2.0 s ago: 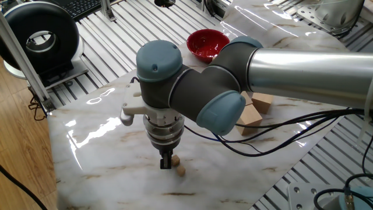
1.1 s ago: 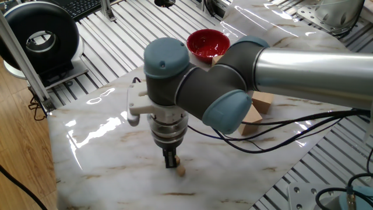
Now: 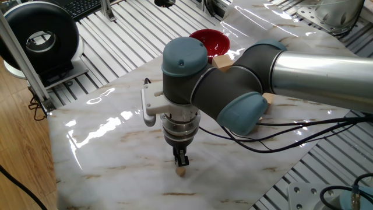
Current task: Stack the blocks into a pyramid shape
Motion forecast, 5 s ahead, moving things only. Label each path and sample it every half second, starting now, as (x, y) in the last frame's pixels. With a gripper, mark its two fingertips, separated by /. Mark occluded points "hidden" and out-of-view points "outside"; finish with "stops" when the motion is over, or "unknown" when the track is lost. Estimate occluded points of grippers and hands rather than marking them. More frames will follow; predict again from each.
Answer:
small wooden cube: (175, 160) (176, 160) (177, 159) (177, 155) (177, 149) (176, 138) (173, 134) (163, 130) (161, 127) (159, 124) (166, 109)
gripper: (179, 163)/(177, 151) (178, 163)/(176, 152) (177, 160)/(176, 155) (177, 157)/(176, 155) (176, 146)/(176, 145) (174, 137)/(174, 137) (171, 132)/(170, 132) (163, 128)/(163, 127) (156, 126)/(156, 126) (156, 125)/(156, 124) (162, 110)/(162, 110)

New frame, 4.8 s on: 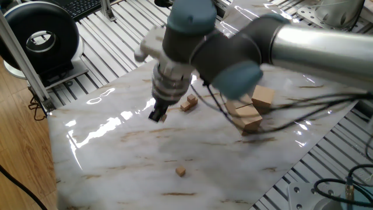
small wooden cube: (161, 117) (173, 98) (179, 89) (184, 85) (188, 82) (187, 88) (187, 91) (188, 94) (188, 96) stops
gripper: (158, 119)/(158, 118) (168, 99)/(169, 99) (180, 87)/(180, 87) (188, 83)/(188, 83) (181, 84)/(181, 84) (179, 90)/(179, 89) (180, 93)/(180, 92) (181, 96)/(181, 96) (182, 99)/(182, 99) stops

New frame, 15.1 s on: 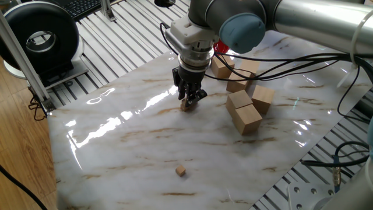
gripper: (187, 107)/(181, 99) (187, 106)/(180, 98) (186, 104)/(180, 97) (182, 105)/(176, 97) (179, 108)/(173, 101) (179, 110)/(174, 103) (180, 110)/(175, 103) stops

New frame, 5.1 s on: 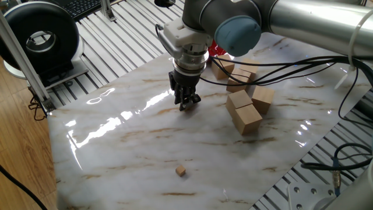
gripper: (182, 110)/(177, 104) (180, 110)/(177, 107) (180, 108)/(179, 107) (180, 108)/(179, 106) (181, 107)/(180, 106) (182, 106)/(181, 105) (181, 107)/(180, 105) (179, 108)/(178, 107) (175, 108)/(175, 108) (170, 112)/(170, 111) (167, 122)/(167, 122)

